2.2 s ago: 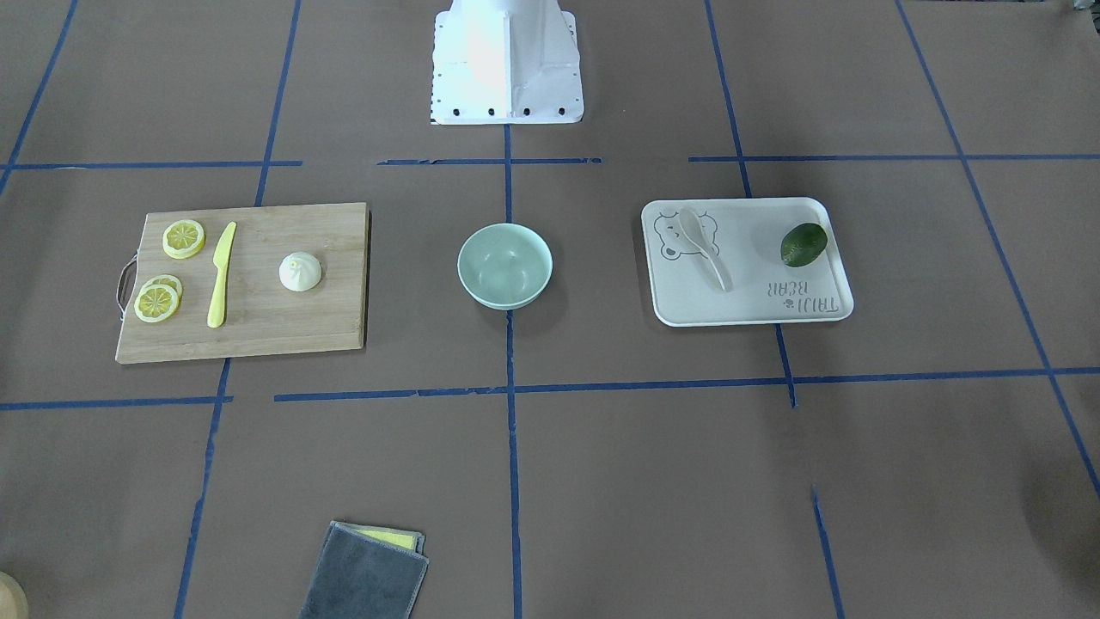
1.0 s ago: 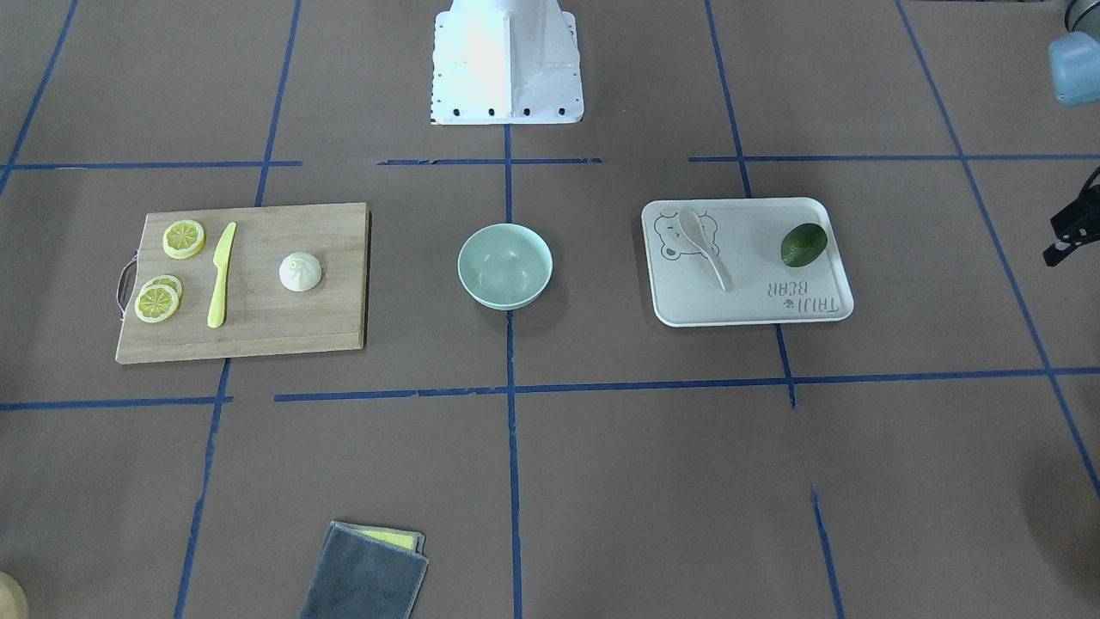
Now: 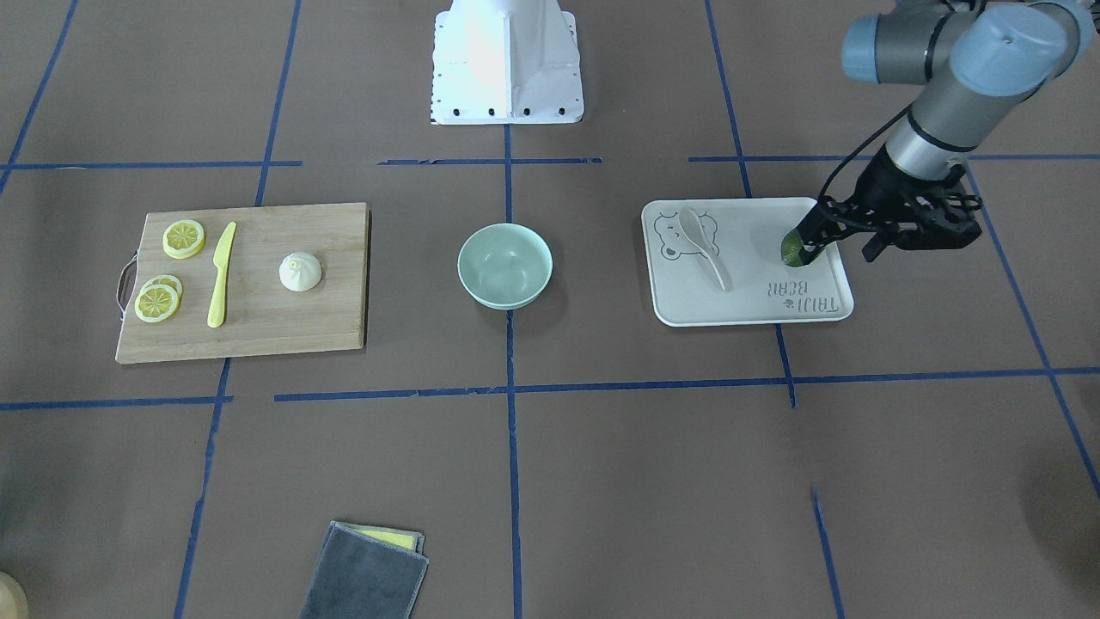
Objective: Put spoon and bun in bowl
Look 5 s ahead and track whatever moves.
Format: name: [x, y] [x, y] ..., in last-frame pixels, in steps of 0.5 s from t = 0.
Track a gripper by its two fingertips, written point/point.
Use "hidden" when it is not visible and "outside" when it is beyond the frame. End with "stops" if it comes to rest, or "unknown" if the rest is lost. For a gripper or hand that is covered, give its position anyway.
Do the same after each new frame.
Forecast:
white plastic spoon: [703, 246] [703, 246] [703, 246] [703, 246] [703, 246] [703, 246] [708, 238] [681, 240] [652, 244] [624, 253] [598, 268]
robot's left gripper: [842, 260]/[785, 263] [764, 259]/[711, 266] [749, 266]/[700, 275] [738, 268]/[696, 275] [731, 265]/[694, 272] [718, 267]/[708, 269] [722, 258]/[713, 260] [716, 265]/[705, 268] [665, 267]/[656, 269] [640, 276]/[630, 279] [613, 294]/[603, 297]
robot's right gripper: outside outside [33, 280]/outside [71, 285]/[6, 289] [101, 291]/[35, 293] [131, 295]/[66, 296] [171, 296]/[106, 297] [258, 297]/[194, 297] [320, 285]/[259, 285] [331, 278]/[271, 278] [326, 278]/[276, 277]

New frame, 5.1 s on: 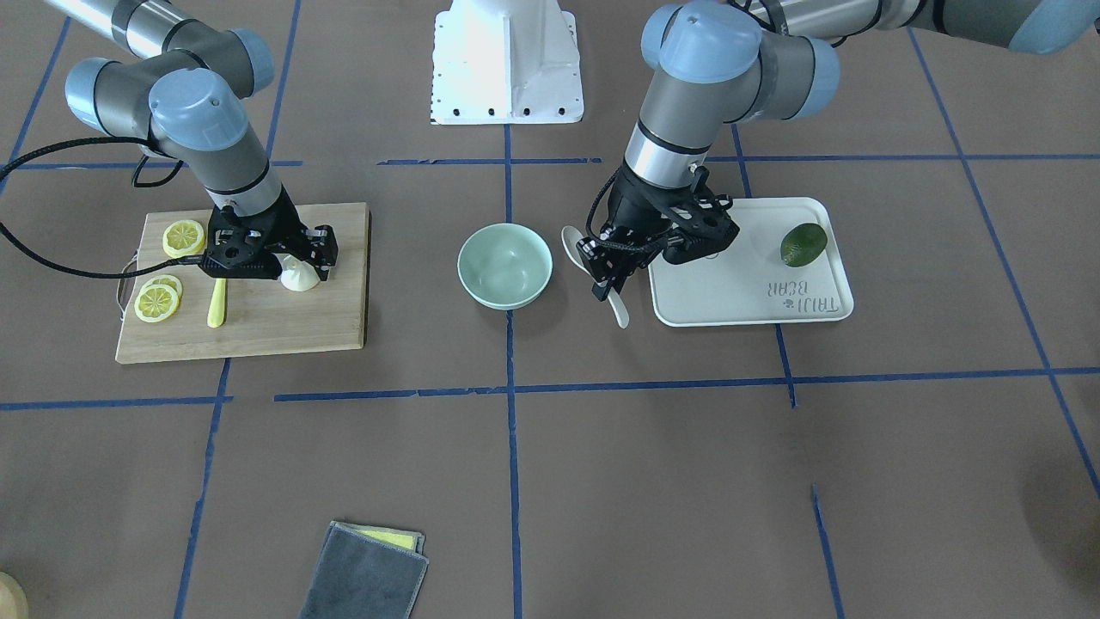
white plastic spoon: [593, 272] [557, 268] [531, 267] [524, 275] stops
round white bun: [299, 272] [299, 272] [301, 272] [306, 272] [310, 272] [374, 264] [446, 255] [490, 252] [485, 258] stops
robot's left gripper: [606, 300]/[597, 303] [572, 301]/[563, 304] [533, 282]/[523, 284] [517, 279]/[506, 282] [560, 297]/[518, 306] [667, 286]/[604, 294] [770, 290]/[703, 296] [885, 303]/[810, 308] [1012, 304]/[929, 305] outside/[1041, 292] outside
robot's right gripper: [321, 279]/[282, 278] [308, 277]/[299, 277] [303, 277]/[294, 277] [309, 278]/[300, 278] [321, 276]/[312, 276] [401, 254]/[393, 255] [483, 252]/[474, 253] [518, 250]/[484, 253] [534, 242]/[474, 246] [510, 247]/[450, 250] [383, 259]/[315, 264]

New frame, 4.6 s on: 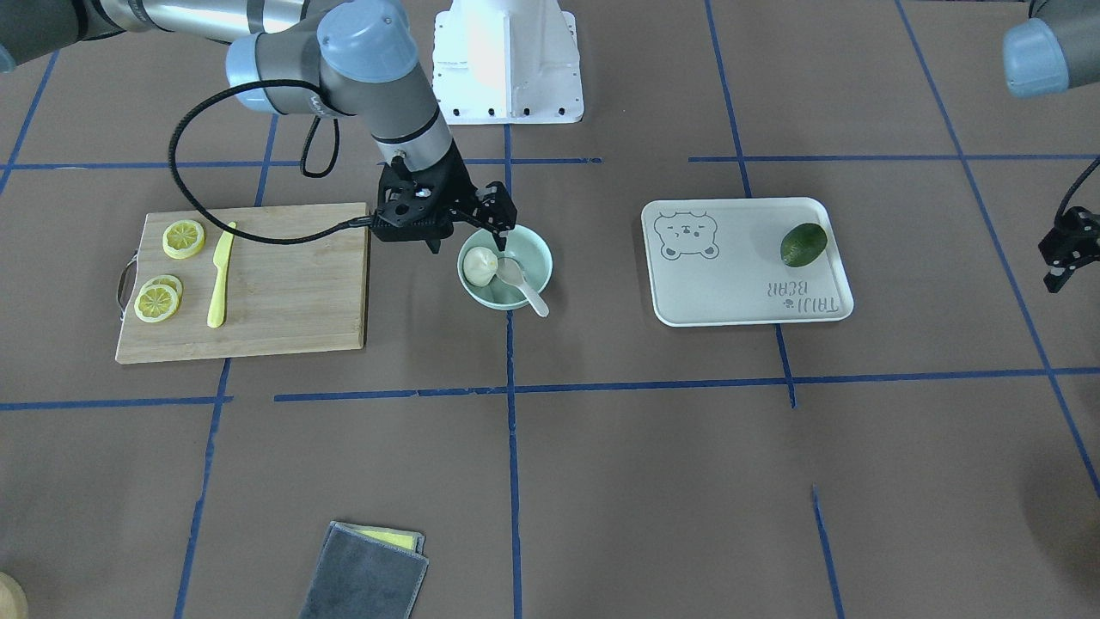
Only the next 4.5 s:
robot's left gripper: outside/[1052, 290] outside outside outside stops
robot's right gripper: [502, 248]/[440, 251] [365, 261]/[296, 267] [145, 283]/[67, 294] outside outside outside outside stops

